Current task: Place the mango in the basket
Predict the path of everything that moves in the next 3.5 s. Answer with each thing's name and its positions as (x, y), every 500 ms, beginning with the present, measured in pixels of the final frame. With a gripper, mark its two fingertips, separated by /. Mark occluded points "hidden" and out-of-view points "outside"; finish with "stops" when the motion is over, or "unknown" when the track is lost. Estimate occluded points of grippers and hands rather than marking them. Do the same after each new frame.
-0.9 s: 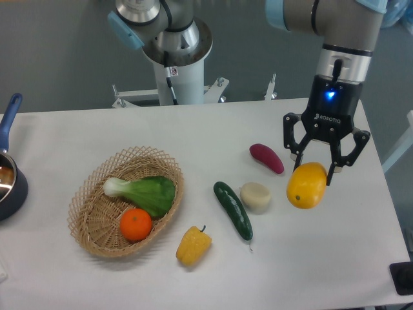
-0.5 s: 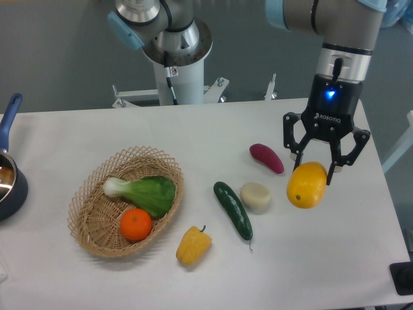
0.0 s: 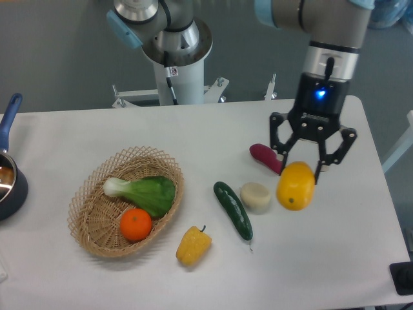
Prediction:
yellow mango: (296, 186) (216, 187) (132, 191) (83, 201) (83, 212) (102, 220) (106, 222) (106, 222)
gripper: (314, 178)/(301, 176) (234, 182)/(223, 179) (150, 187)/(140, 183) (99, 199)/(89, 194) (100, 210)/(91, 205) (123, 219)/(91, 201) (183, 220)/(149, 208) (308, 170)/(268, 162)

